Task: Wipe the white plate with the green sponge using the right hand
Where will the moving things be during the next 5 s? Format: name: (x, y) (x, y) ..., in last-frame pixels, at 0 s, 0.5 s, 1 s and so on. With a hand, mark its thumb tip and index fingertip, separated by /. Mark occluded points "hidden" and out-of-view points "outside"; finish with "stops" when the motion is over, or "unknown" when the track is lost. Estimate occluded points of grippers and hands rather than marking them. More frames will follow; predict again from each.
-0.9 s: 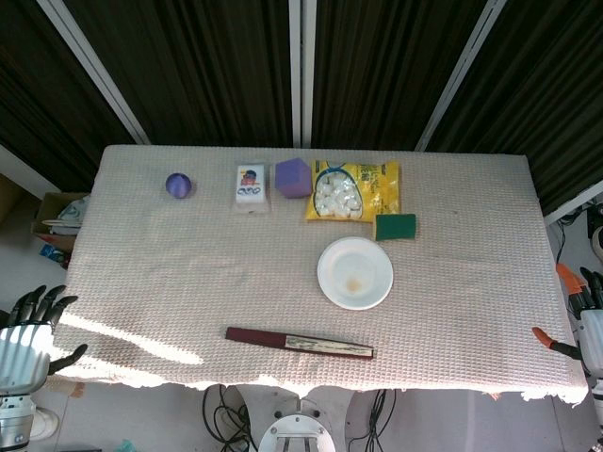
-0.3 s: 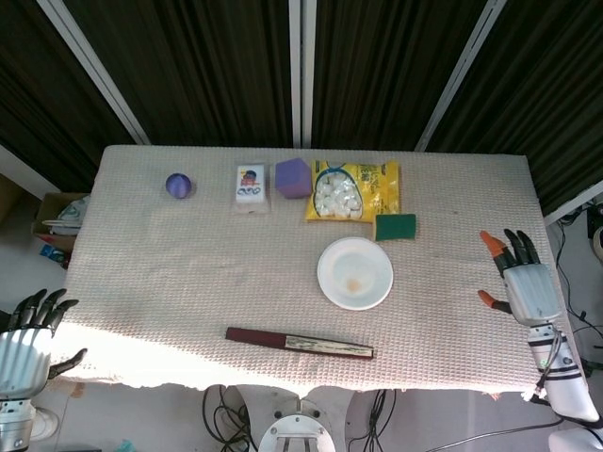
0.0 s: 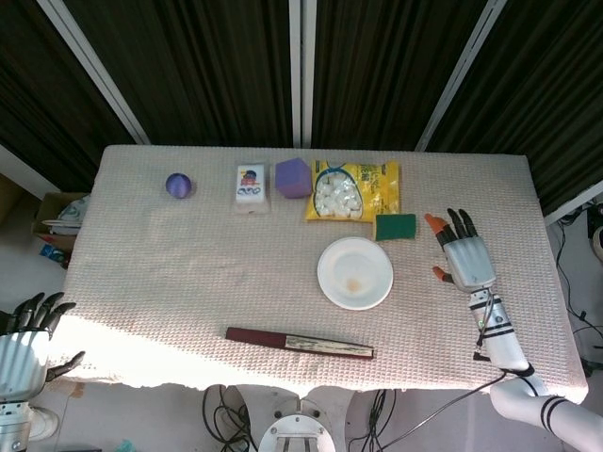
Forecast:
green and yellow sponge: (395, 227) (395, 227) (395, 227) (395, 227) (394, 231) (397, 241) (378, 267) (366, 273) (365, 272) (361, 274) (357, 277)
left robot hand: (84, 353)/(74, 304) (80, 355)/(70, 307) (76, 357)/(66, 309) (76, 357)/(65, 309) (77, 358)/(67, 310) stops
right robot hand: (433, 268)/(426, 216) (414, 251)/(404, 209) (404, 241)/(394, 209) (403, 239)/(393, 211) (402, 238)/(395, 218) (407, 245)/(398, 228) (387, 267)/(375, 253) (375, 271)/(361, 258) (374, 271)/(360, 257) (369, 271)/(355, 259) (365, 274)/(351, 262)

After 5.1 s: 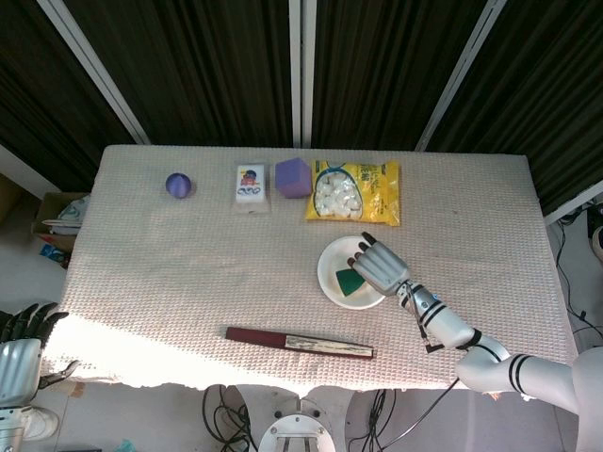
green and yellow sponge: (356, 278) (360, 269) (357, 271) (363, 272) (369, 271) (371, 270) (381, 257) (423, 254) (414, 243) stops
left robot hand: (77, 362)/(68, 314) (76, 362)/(67, 314) (76, 362)/(66, 315) (77, 361)/(67, 313) (76, 361)/(66, 313) (75, 362)/(66, 314) (75, 362)/(65, 315) (83, 359)/(74, 311) (81, 360)/(73, 311) (81, 353)/(71, 304) (80, 347)/(68, 299)
right robot hand: (365, 275)/(350, 263) (368, 268)/(354, 254) (365, 269)/(351, 256) (371, 270)/(357, 257) (376, 269)/(363, 256) (378, 269)/(365, 254) (386, 257)/(374, 242) (429, 255)/(420, 236) (425, 256)/(405, 216) (464, 273)/(455, 226) (513, 299)/(517, 247)

